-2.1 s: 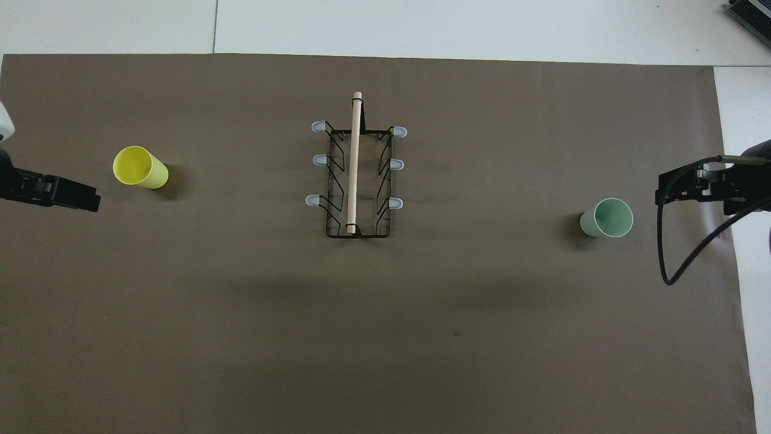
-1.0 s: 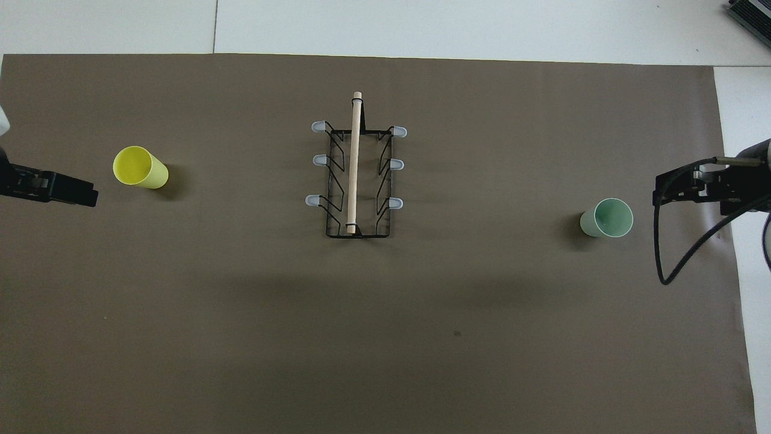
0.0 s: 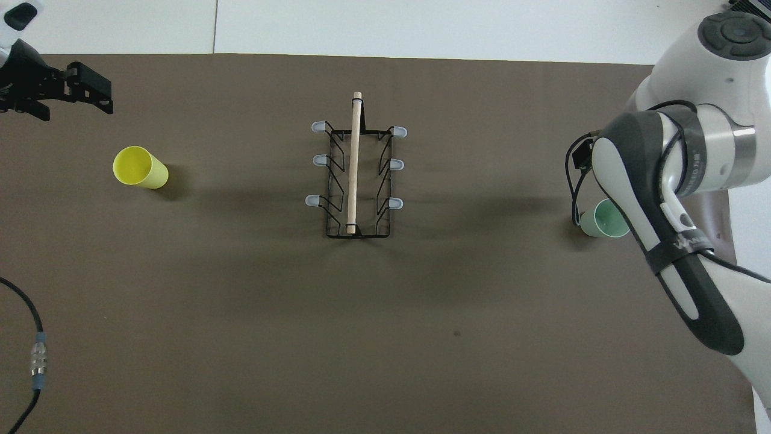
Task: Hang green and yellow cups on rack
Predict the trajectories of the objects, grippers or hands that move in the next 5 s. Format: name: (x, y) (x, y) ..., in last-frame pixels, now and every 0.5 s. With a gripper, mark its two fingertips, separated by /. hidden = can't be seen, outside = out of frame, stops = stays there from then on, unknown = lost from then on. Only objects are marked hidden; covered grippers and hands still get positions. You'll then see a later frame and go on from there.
yellow cup: (140, 168) (140, 168) (140, 168) (140, 168) (140, 168) (140, 168) (140, 168) (140, 168) (149, 164) (153, 165) (151, 146)
green cup: (607, 218) (607, 218) (607, 218) (607, 218) (607, 218) (613, 217) (617, 212) hidden (561, 171) (559, 165) (522, 146)
robot's left gripper: (105, 106)/(46, 113) (103, 97)/(64, 131) (101, 98)/(81, 141) (85, 101)/(80, 146) (91, 138)/(97, 180) (93, 147)/(105, 187) (109, 158)/(125, 194) (132, 164)/(154, 197) (149, 152)/(173, 185) (166, 149)/(185, 176) (154, 133)/(172, 158)
robot's right gripper: (636, 162)/(586, 169) (609, 177)/(579, 212) (589, 188)/(578, 230) (591, 198)/(592, 240) (601, 193)/(605, 235) (609, 199)/(611, 230) (610, 186)/(602, 217) (603, 162)/(583, 194) (580, 159)/(552, 188) (559, 143)/(527, 171) (532, 133)/(498, 157)

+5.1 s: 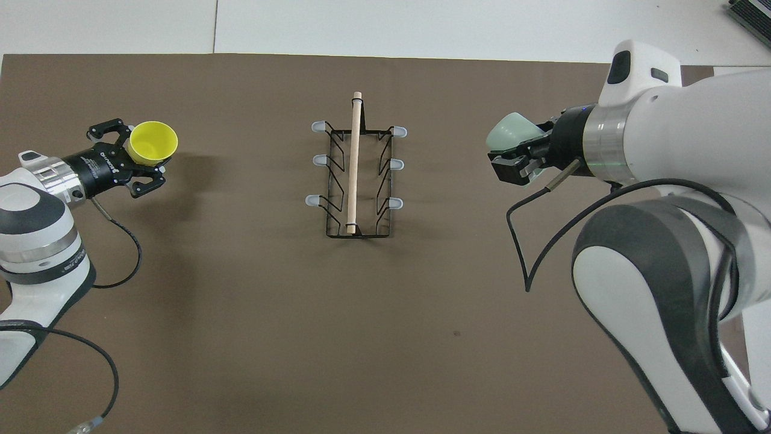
yellow cup: (151, 143) (119, 132) (106, 126) (125, 130) (164, 141) (204, 145) (251, 152) (280, 161) (291, 171) (299, 184) (306, 195)
green cup: (517, 143) (493, 149) (467, 160) (455, 176) (431, 186) (414, 187) (399, 194) (392, 198) (392, 200) stops
robot's left gripper: (147, 128)/(166, 153) (116, 115)/(130, 146) (94, 98)/(103, 133) (125, 94)/(120, 130) (178, 109)/(158, 137) (229, 117)/(199, 136) (261, 128)/(227, 142) (285, 134)/(254, 152) (293, 145)/(266, 165) (302, 160)/(276, 180) (310, 171)/(284, 190)
robot's right gripper: (529, 132)/(495, 156) (507, 134)/(473, 148) (469, 148)/(438, 157) (461, 162)/(433, 173) (434, 167)/(407, 185) (415, 171)/(390, 192) (401, 174)/(377, 198) (391, 178)/(370, 203) (395, 179)/(373, 203) (402, 181)/(374, 212) (417, 166)/(385, 199)

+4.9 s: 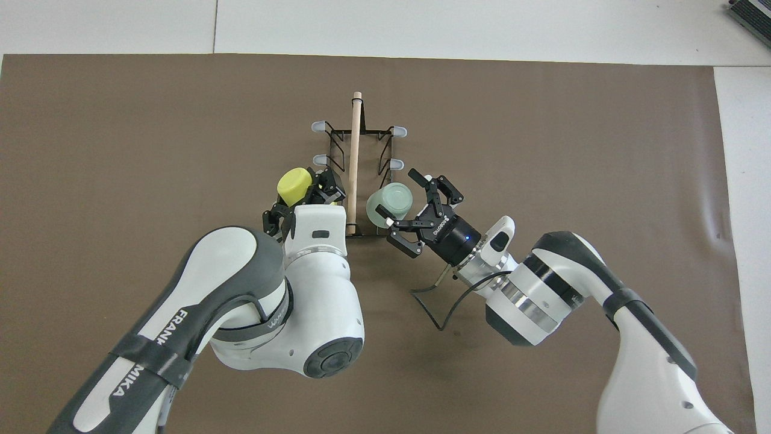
yellow cup: (306, 194) (308, 198) (320, 205) stops
robot's left gripper: (310, 169)/(284, 188) (311, 172)/(285, 191) (321, 169)/(280, 195) (305, 146)/(262, 174) (256, 119)/(206, 141) (188, 115)/(130, 122) (102, 169)/(42, 161) (71, 212)/(10, 206) (48, 205)/outside (58, 204)/outside (63, 203)/outside
robot's right gripper: (409, 172)/(379, 205) (459, 147)/(424, 182) (539, 140)/(511, 182) (589, 137)/(572, 186) (629, 127)/(610, 178) (617, 133)/(585, 180) (624, 167)/(571, 194) (676, 200)/(608, 206) (698, 212)/(631, 207) stops

